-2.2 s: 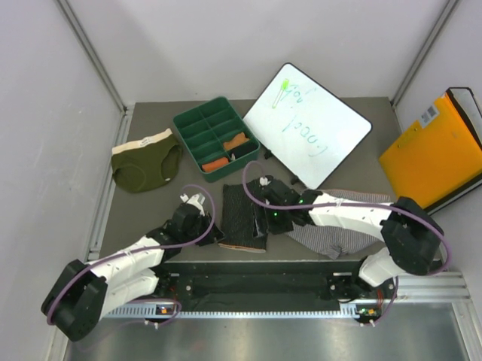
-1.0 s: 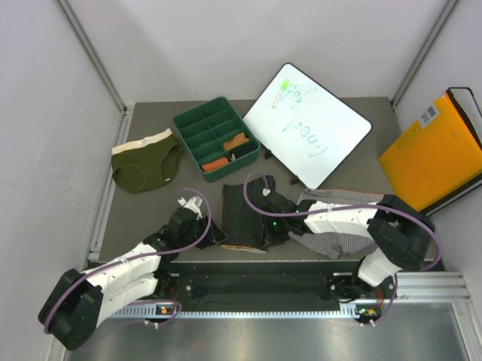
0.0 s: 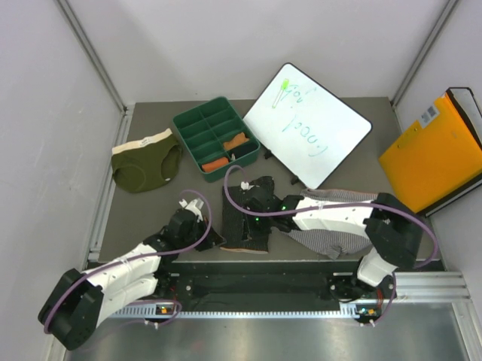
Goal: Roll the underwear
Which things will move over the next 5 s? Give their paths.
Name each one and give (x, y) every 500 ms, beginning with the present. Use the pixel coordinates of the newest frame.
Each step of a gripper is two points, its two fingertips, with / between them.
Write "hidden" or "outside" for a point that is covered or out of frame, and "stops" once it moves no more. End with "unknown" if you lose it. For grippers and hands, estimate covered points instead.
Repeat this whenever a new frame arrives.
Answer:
black pinstriped underwear: (246, 215) (247, 215) (247, 215) (248, 215) (254, 216) (258, 217) stops
robot's left gripper: (224, 241)/(224, 241) (226, 234)/(226, 234) (228, 231)/(228, 231) (233, 232)/(233, 232) (250, 233)/(250, 233) (262, 239)/(262, 239) (262, 240)/(262, 240) (261, 242)/(261, 242) (258, 245)/(258, 245) stops
robot's right gripper: (243, 239)/(244, 239) (243, 246)/(243, 246) (252, 242)/(260, 241) (264, 249)/(266, 249) (264, 249)/(265, 249) (264, 249)/(264, 249) (267, 250)/(276, 249) (277, 232)/(285, 233) (256, 215)/(267, 215) (249, 211)/(261, 211) (250, 207)/(251, 207)

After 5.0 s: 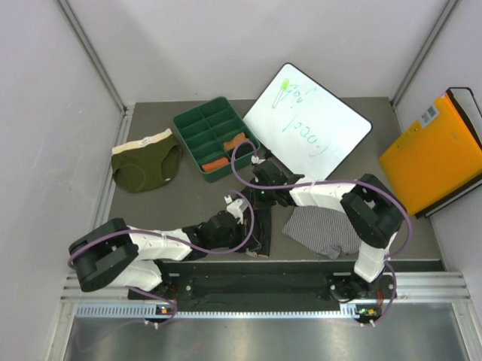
robot's left gripper: (259, 245)/(259, 245) (259, 245)/(259, 245) (259, 245)/(259, 245) (259, 245)/(259, 245) (261, 246)/(261, 246) (262, 244)/(273, 246) (255, 228)/(268, 229) (235, 240)/(247, 237) (239, 240)/(250, 237) (247, 243)/(253, 241) (252, 246)/(253, 245)
robot's right gripper: (251, 207)/(251, 207) (250, 202)/(256, 202) (251, 200)/(251, 200) (256, 192)/(256, 192) (269, 196)/(269, 196) (265, 196)/(278, 195) (274, 212)/(291, 212) (260, 246)/(276, 246) (264, 250)/(270, 251) (264, 250)/(266, 250) (264, 250)/(266, 250)

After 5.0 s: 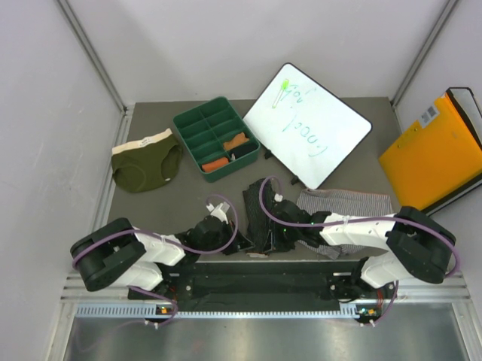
robot's left gripper: (253, 245)/(253, 245) (251, 249)/(251, 249) (251, 249)/(251, 249) (251, 249)/(251, 249) (251, 249)/(251, 249) (251, 249)/(251, 249) (247, 243)/(247, 243) (245, 247)/(245, 247) (241, 249)/(241, 249) (240, 249)/(240, 249) (236, 248)/(243, 242)
robot's right gripper: (264, 250)/(266, 250) (267, 209)/(277, 210) (257, 193)/(264, 192) (258, 195)/(259, 195) (263, 188)/(263, 188) (269, 187)/(271, 187) (269, 209)/(283, 202) (248, 253)/(256, 236) (238, 266)/(244, 248) (240, 262)/(246, 246) (244, 255)/(244, 255)

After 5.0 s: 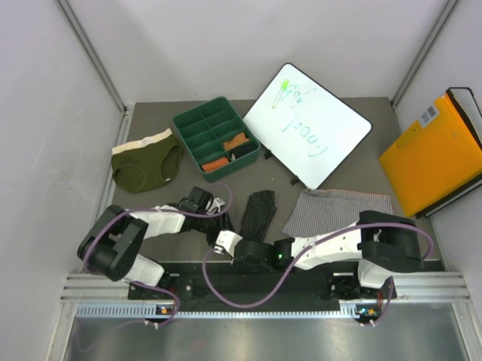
black pinstriped underwear: (255, 224) (255, 221) (255, 221) (255, 220) (255, 218) (256, 216) stops
robot's left gripper: (237, 249)/(243, 244) (225, 239)/(234, 233) (228, 224)/(234, 223) (234, 227)/(241, 227) (241, 230)/(241, 230) (244, 227)/(244, 227) (245, 226)/(245, 226) (236, 225)/(248, 223) (237, 226)/(247, 225) (245, 226)/(245, 226) (243, 229)/(243, 229)
robot's right gripper: (244, 255)/(244, 254) (243, 246)/(243, 246) (244, 242)/(244, 242) (244, 240)/(244, 240) (244, 237)/(251, 230) (258, 239)/(273, 231) (251, 236)/(263, 229) (259, 230)/(259, 230) (259, 230)/(259, 230) (259, 226)/(272, 222) (248, 240)/(261, 222)

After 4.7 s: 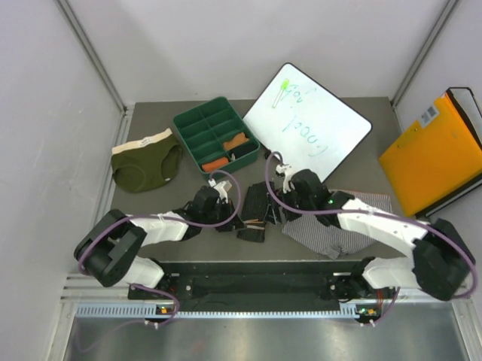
robot's left gripper: (245, 226)/(245, 226) (242, 232)/(242, 232) (240, 236)/(240, 236) (230, 238)/(242, 234) (227, 226)/(239, 225) (237, 218)/(247, 220) (243, 223)/(245, 223) (246, 218)/(246, 218) (247, 217)/(247, 217) (240, 217)/(251, 215) (236, 219)/(249, 216)
robot's right gripper: (265, 219)/(281, 212) (245, 251)/(255, 231) (248, 251)/(252, 239) (251, 244)/(251, 244) (251, 241)/(251, 241) (254, 235)/(254, 235) (256, 230)/(256, 230) (258, 224)/(270, 222) (258, 223)/(268, 223) (264, 224)/(264, 224) (264, 224)/(264, 224)

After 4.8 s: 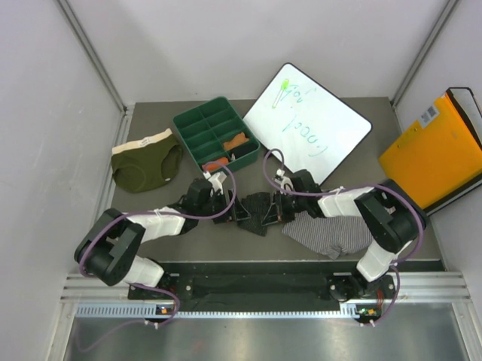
black pinstriped underwear: (255, 214) (255, 214) (254, 214) (252, 217) (250, 221) (250, 226) (252, 222) (253, 222) (255, 221) (255, 221) (257, 217)
robot's left gripper: (236, 218)/(249, 215) (246, 217)/(247, 217) (246, 218)/(246, 218) (244, 220)/(244, 220) (240, 222)/(246, 219) (232, 220)/(243, 217) (234, 220)/(243, 218) (242, 220)/(245, 219) (247, 216)/(248, 215) stops
robot's right gripper: (264, 224)/(264, 224) (263, 223)/(264, 223) (252, 222)/(264, 211) (250, 235)/(259, 219) (251, 226)/(251, 226) (249, 233)/(249, 232) (251, 227)/(251, 227) (252, 226)/(253, 226) (253, 219)/(265, 215) (255, 213)/(267, 207) (249, 223)/(259, 216)

